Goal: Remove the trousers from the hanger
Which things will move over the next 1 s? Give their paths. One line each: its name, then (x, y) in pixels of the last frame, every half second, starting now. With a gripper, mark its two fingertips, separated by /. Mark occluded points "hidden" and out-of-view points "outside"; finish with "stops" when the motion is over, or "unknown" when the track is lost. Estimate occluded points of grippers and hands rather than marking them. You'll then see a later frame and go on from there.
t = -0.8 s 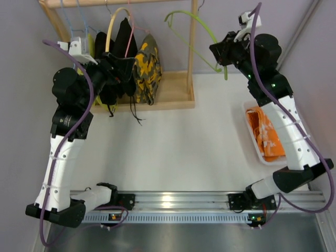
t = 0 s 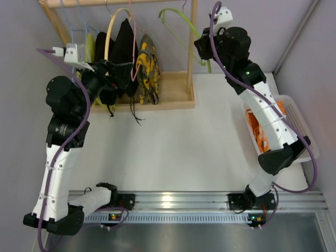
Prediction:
robot's left gripper: (110, 62)/(131, 64) (112, 76)/(133, 80) (116, 113)/(134, 121)
robot's right gripper: (196, 42)/(197, 42) (192, 61)/(211, 56) (221, 87)/(241, 79)

